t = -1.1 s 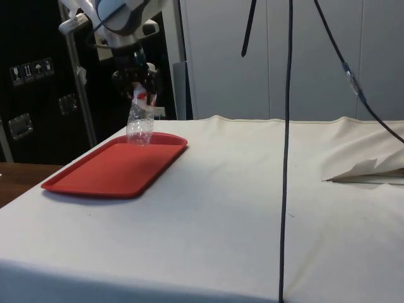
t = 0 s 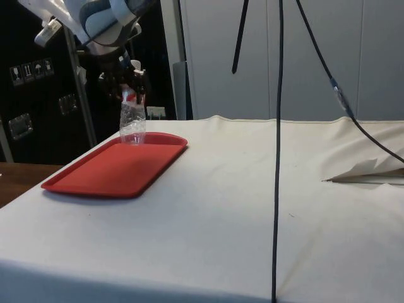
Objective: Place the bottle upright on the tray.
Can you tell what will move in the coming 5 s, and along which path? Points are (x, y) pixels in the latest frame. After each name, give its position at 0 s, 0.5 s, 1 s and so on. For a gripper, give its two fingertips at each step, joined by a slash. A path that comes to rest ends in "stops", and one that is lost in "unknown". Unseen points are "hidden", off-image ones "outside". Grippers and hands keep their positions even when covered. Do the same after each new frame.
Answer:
clear plastic bottle with red label: (133, 107) (130, 108) (126, 110) (124, 113) (122, 116) (121, 120) (121, 125) (121, 128) stops
black robot gripper: (120, 99)/(140, 103) (116, 101)/(136, 104) (113, 102)/(133, 105) (110, 105)/(130, 108) (109, 107)/(128, 111) (108, 112)/(128, 116) (108, 117)/(128, 121) (107, 119)/(128, 123) (107, 120)/(128, 123) (107, 120)/(131, 124) (102, 120)/(136, 122)

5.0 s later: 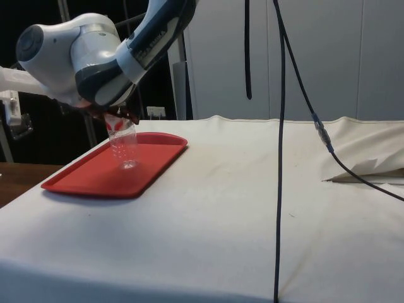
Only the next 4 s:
black robot gripper: (102, 120)/(136, 122) (100, 116)/(136, 118) (98, 111)/(134, 114) (99, 109)/(134, 112) (98, 104)/(133, 107) (97, 100)/(131, 104) (95, 97)/(129, 101) (93, 89)/(127, 93) (92, 85)/(126, 88)

